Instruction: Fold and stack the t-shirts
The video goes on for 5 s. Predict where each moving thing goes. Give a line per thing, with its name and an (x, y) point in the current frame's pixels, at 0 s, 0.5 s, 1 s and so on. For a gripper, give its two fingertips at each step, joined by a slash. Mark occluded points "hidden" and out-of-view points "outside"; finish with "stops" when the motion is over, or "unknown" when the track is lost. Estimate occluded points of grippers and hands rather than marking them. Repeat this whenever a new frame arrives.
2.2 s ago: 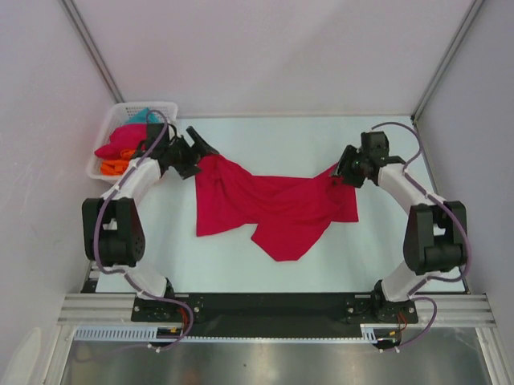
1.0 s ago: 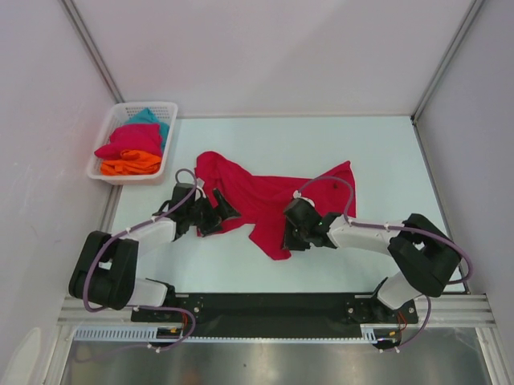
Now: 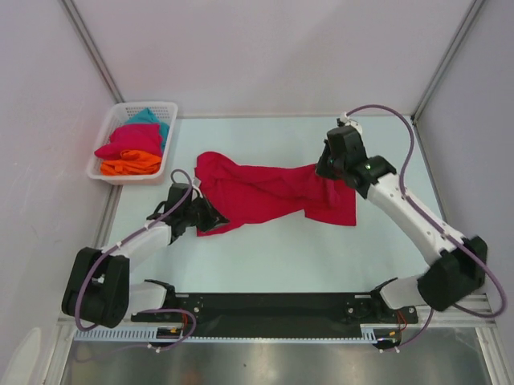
red t-shirt: (270, 192) (278, 181) (276, 181) (275, 181) (275, 181) (275, 181) (275, 181) (275, 181) (269, 180) (262, 178) (260, 182)
robot's left gripper: (228, 221)/(228, 221) (221, 221)/(221, 221) (219, 227)/(219, 227) (216, 236)/(216, 236) (200, 237)/(212, 230) (193, 237)/(209, 228) (198, 230)/(210, 224) (205, 229)/(205, 229) (204, 228)/(204, 228) (203, 214)/(203, 214) (165, 168)/(165, 168)
robot's right gripper: (318, 168)/(318, 168) (318, 109)/(318, 109) (324, 141)/(334, 147) (325, 163)/(337, 168) (325, 201)/(339, 207) (331, 201)/(347, 208) (340, 209)/(356, 215) (344, 219)/(361, 225) (347, 220)/(353, 222) (352, 202)/(352, 202) (395, 150)/(395, 150)

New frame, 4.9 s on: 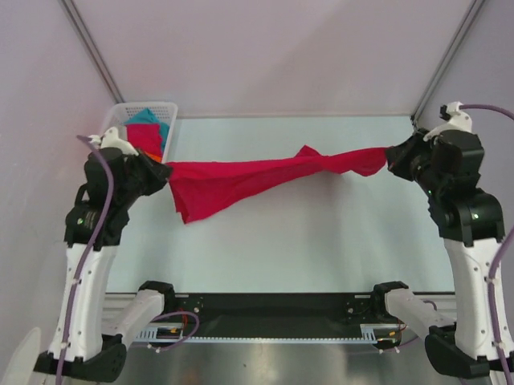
red t-shirt: (257, 176) (269, 200) (257, 131) (284, 138) (266, 165) (262, 180) (265, 191) (269, 203) (268, 207) stops
robot's left gripper: (171, 167)/(171, 167) (170, 149)/(170, 149) (163, 94)/(163, 94) (173, 136)/(173, 136) (178, 176)/(178, 176) (180, 194)/(180, 194) (177, 201)/(177, 201) (171, 209)/(182, 202) (166, 210)/(187, 196) (180, 206)/(199, 196) (181, 208)/(199, 199)
robot's right gripper: (388, 150)/(388, 150) (381, 131)/(381, 131) (373, 80)/(373, 80) (377, 132)/(377, 132) (360, 185)/(360, 185) (359, 204)/(359, 204) (361, 219)/(361, 219) (357, 222)/(367, 225) (340, 200)/(352, 204) (302, 152)/(311, 155) (293, 148)/(300, 152)

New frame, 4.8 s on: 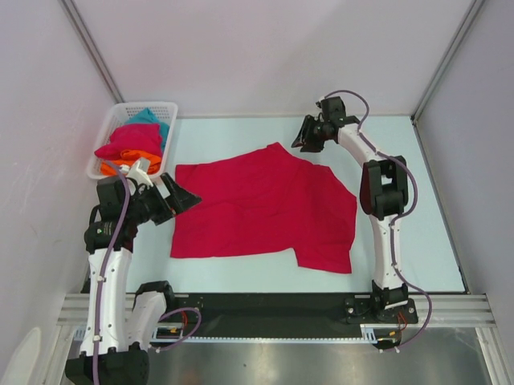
robot's right gripper: (294, 146)/(301, 150) (294, 148)/(300, 152) (281, 148)/(286, 152) (277, 155)/(277, 155) (294, 143)/(294, 143) (295, 135)/(295, 135) (297, 141)/(303, 142) (314, 150)/(320, 152) (307, 156)/(312, 158) (297, 167)/(303, 169) (301, 165)/(301, 165)

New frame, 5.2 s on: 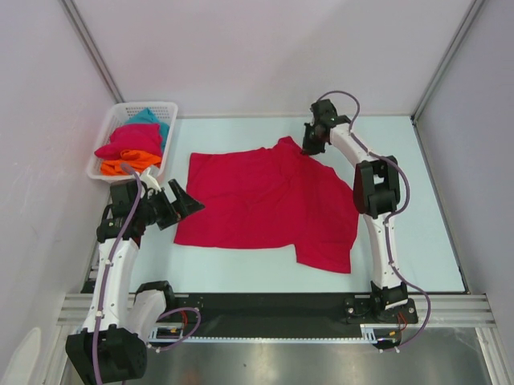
robot's left gripper: (185, 216)/(203, 206) (184, 216)/(203, 206) (184, 216)/(202, 206) (184, 216)/(202, 206) (184, 216)/(202, 206) (186, 215)/(203, 202) (190, 203)/(205, 187) (192, 179)/(205, 162) (197, 195)/(212, 180) (202, 213)/(219, 200) (203, 223)/(220, 210)
robot's right gripper: (303, 154)/(303, 154) (316, 135)/(316, 135) (316, 144)/(328, 147) (318, 148)/(332, 151) (325, 153)/(325, 153) (318, 145)/(333, 149) (313, 153)/(329, 157) (287, 202)/(303, 204) (298, 220)/(316, 223) (304, 234)/(322, 240) (312, 243)/(331, 250)

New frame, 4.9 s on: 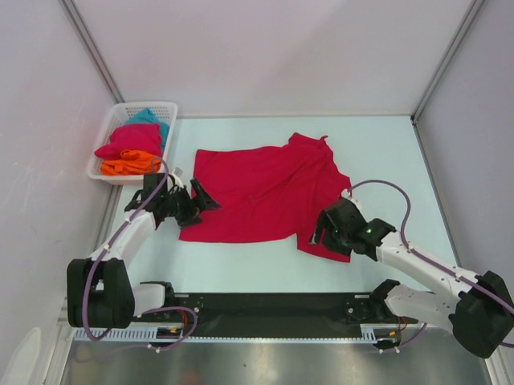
robot's left gripper: (203, 220)/(220, 207) (205, 222)/(222, 210) (206, 222)/(223, 211) (207, 223)/(223, 211) (207, 221)/(223, 210) (207, 218)/(223, 207) (204, 213)/(221, 203) (201, 212)/(219, 202) (198, 212)/(217, 203) (206, 209)/(226, 198) (207, 197)/(229, 189)
robot's right gripper: (310, 241)/(329, 248) (317, 254)/(335, 261) (320, 264)/(338, 270) (330, 263)/(349, 269) (334, 256)/(353, 263) (332, 255)/(351, 263) (318, 242)/(345, 251) (321, 228)/(342, 240) (302, 229)/(322, 240) (298, 232)/(316, 242) (294, 236)/(314, 244)

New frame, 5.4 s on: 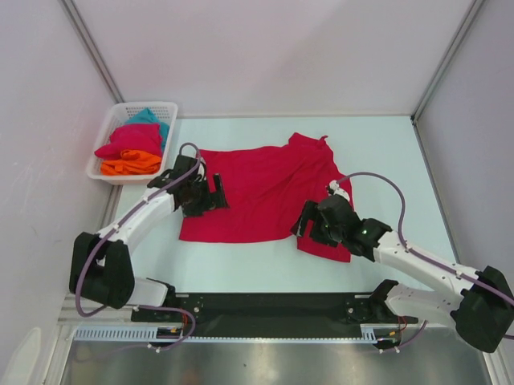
robot's left gripper: (203, 214)/(227, 207) (190, 221)/(213, 211) (183, 238)/(205, 225) (183, 243)/(204, 229) (199, 230)/(199, 230) (199, 229)/(199, 229) (187, 216)/(187, 216) stops
robot's right gripper: (292, 229)/(314, 236) (311, 222)/(332, 232) (312, 225)/(332, 236) (316, 227)/(336, 239) (315, 241)/(335, 252) (318, 243)/(339, 254) (322, 248)/(344, 259) (325, 251)/(347, 262) (323, 255)/(341, 263) (323, 257)/(323, 257) (339, 249)/(339, 249)

